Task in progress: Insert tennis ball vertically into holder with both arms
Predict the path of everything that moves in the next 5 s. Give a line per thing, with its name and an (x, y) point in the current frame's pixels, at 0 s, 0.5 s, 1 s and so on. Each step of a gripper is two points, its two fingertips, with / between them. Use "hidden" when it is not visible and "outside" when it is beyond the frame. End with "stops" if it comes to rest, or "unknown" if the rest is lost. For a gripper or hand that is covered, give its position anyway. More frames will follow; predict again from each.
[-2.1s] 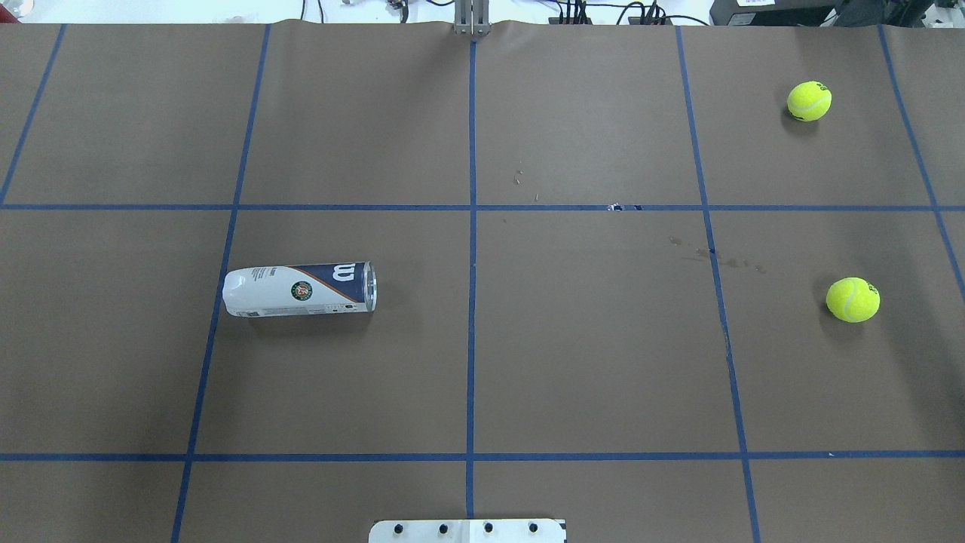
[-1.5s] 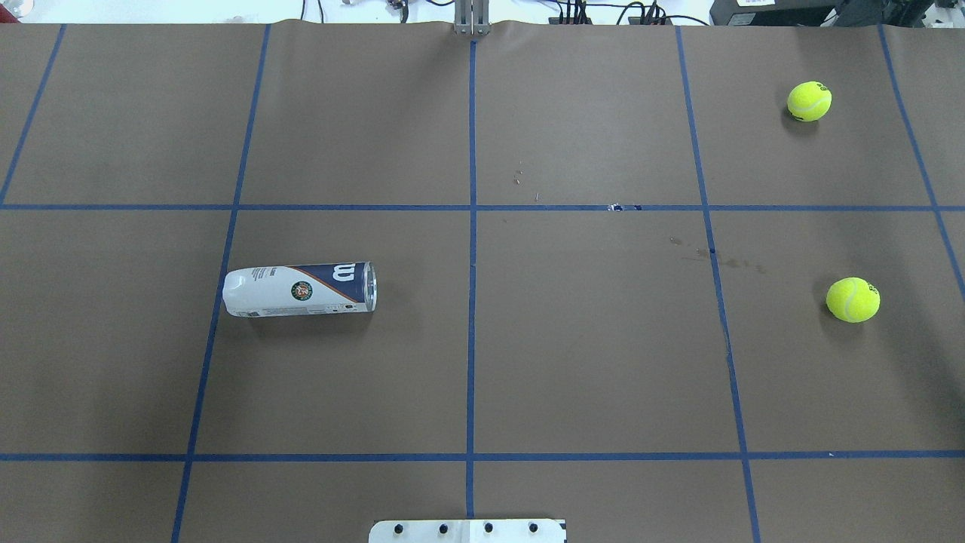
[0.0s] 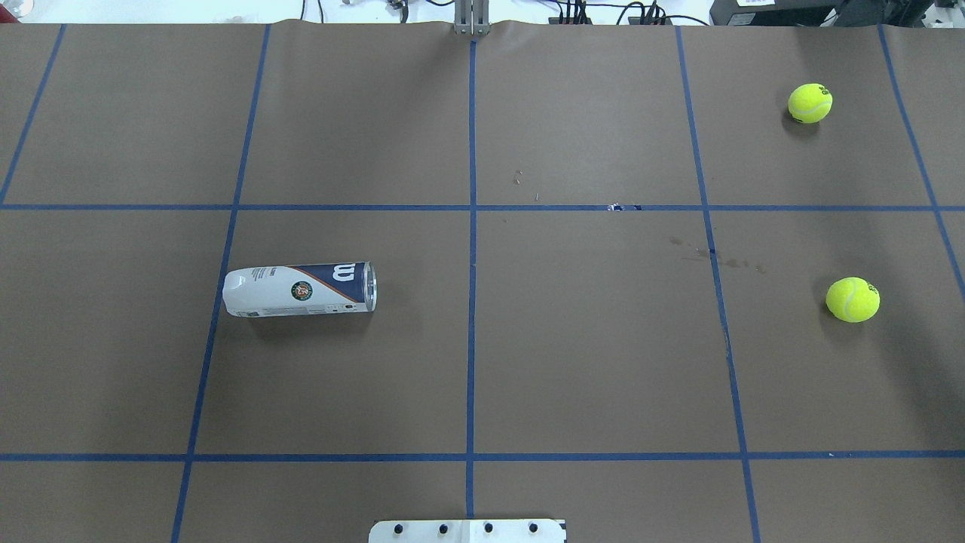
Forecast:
robot's left gripper: outside (107, 122)/(145, 159) (268, 185)/(297, 232) (329, 227)/(346, 282) (341, 232)/(347, 291) (367, 241)/(366, 298) (367, 242)/(366, 296) (365, 246)/(365, 300) (364, 255)/(363, 308) (366, 269)/(365, 322) (371, 275)/(370, 322)

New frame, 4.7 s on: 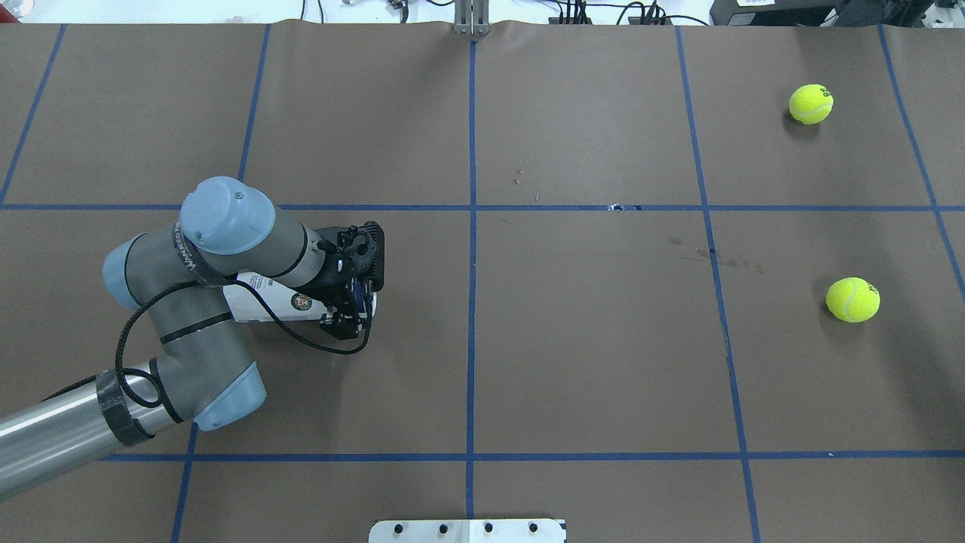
white and blue tennis ball can: (300, 296) (307, 297) (333, 286) (384, 282) (429, 292) (475, 303) (520, 313) (534, 312) (547, 310) (552, 294) (527, 241)
robot's left gripper: (366, 271)/(365, 323) (374, 276)/(373, 321) (403, 261)/(401, 308) (449, 246)/(454, 295) (489, 237)/(497, 285) (527, 237)/(532, 285) (567, 270)/(569, 321) (599, 316)/(598, 373) (593, 296)/(593, 354) (569, 233)/(579, 284) (530, 171)/(548, 215)

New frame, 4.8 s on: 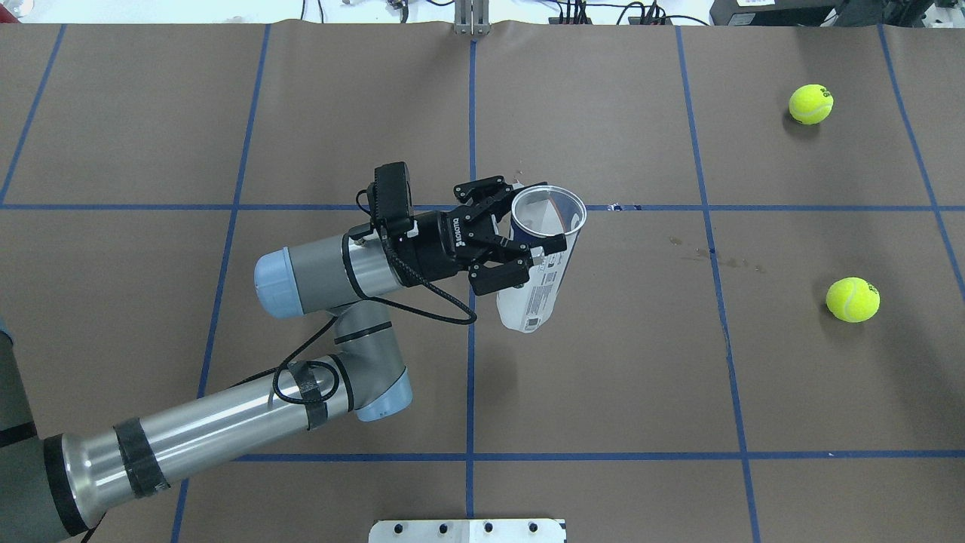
white and blue tennis ball can: (540, 256) (510, 218) (488, 202) (481, 199) (487, 211) (493, 222) (494, 231) (494, 235) (493, 236) (490, 236) (485, 234)
robot's left gripper: (548, 193)/(564, 239) (509, 152)/(531, 191) (486, 139)/(510, 175) (483, 140)/(506, 179) (495, 159)/(514, 204) (501, 169)/(518, 214) (502, 176)/(519, 222) (505, 186)/(522, 232) (503, 185)/(521, 233) (501, 182)/(518, 229) (496, 180)/(514, 228)

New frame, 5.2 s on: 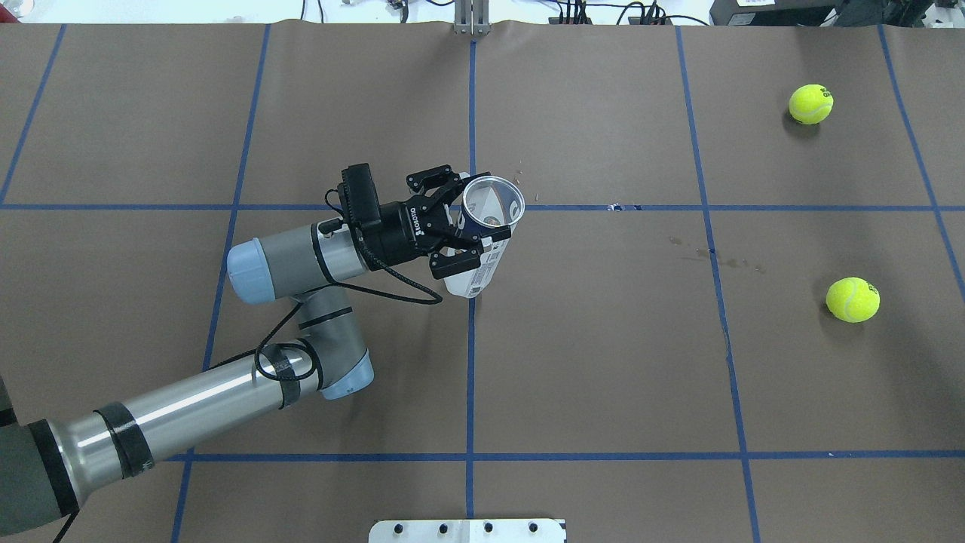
white and blue tennis ball can: (482, 234) (492, 237) (495, 236) (497, 239) stops
robot's left gripper: (492, 181)/(510, 229) (488, 179)/(506, 229) (485, 174)/(504, 224) (486, 175)/(505, 226) (490, 174)/(509, 227) (479, 139)/(499, 191) (429, 127)/(442, 178) (410, 176)/(414, 224) (451, 230)/(455, 279) (464, 235)/(468, 286) (479, 232)/(484, 284)

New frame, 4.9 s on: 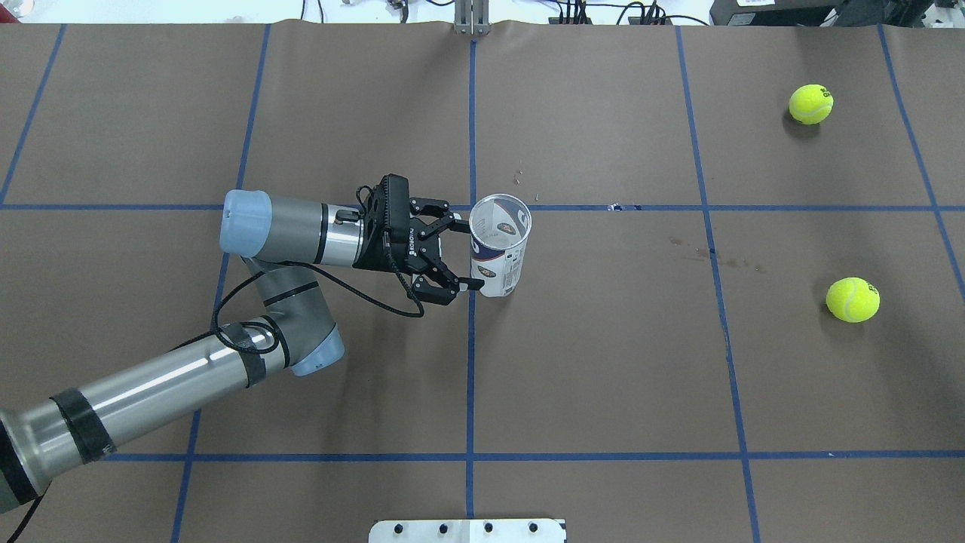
yellow tennis ball: (852, 300) (852, 300) (852, 300) (852, 300) (852, 300) (852, 300) (852, 300) (852, 300) (852, 300) (845, 291) (811, 236)
robot's left gripper: (476, 231)/(481, 284) (487, 233)/(494, 285) (489, 235)/(498, 286) stops
robot's right gripper: outside outside outside (952, 168)/outside (885, 192)/(944, 201) (836, 221)/(894, 227) (830, 260)/(887, 262) (828, 286)/(885, 285) (828, 300)/(885, 297) (825, 294)/(865, 291) (792, 237)/(830, 236)

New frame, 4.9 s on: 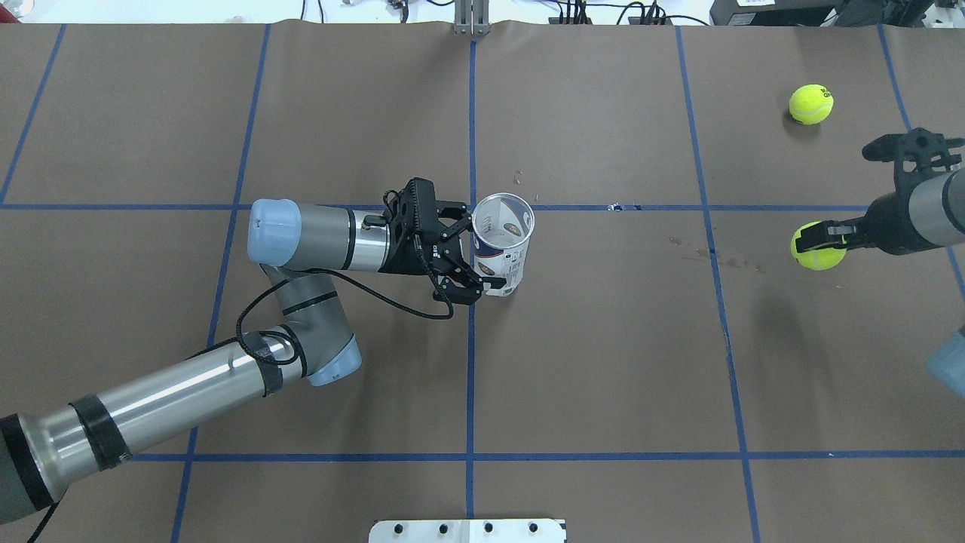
yellow tennis ball: (819, 246) (754, 178) (650, 129) (604, 159) (569, 191) (543, 189) (524, 185) (515, 181) (512, 182) (510, 186) (508, 190)
robot's right gripper: (797, 247)/(836, 246) (736, 166)/(772, 180) (628, 112)/(668, 140) (578, 145)/(623, 171) (546, 180)/(593, 202) (516, 181)/(563, 202) (497, 171)/(545, 192) (489, 167)/(537, 188) (487, 166)/(535, 186) (485, 172)/(533, 193) (483, 180)/(531, 200)

